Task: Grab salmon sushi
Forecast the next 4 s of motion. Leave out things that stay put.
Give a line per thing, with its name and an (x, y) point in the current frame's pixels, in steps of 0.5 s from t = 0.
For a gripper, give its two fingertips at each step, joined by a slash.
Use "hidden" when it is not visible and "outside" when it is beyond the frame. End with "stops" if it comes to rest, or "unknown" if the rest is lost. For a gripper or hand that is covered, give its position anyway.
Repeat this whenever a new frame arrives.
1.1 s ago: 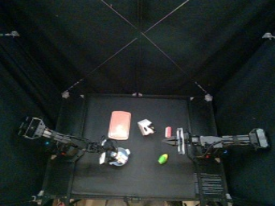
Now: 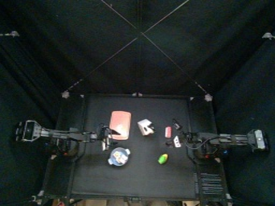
robot's right gripper: (162, 145)/(162, 145) (169, 138)/(169, 138) (170, 135)/(173, 135) (166, 133)/(173, 132) stops

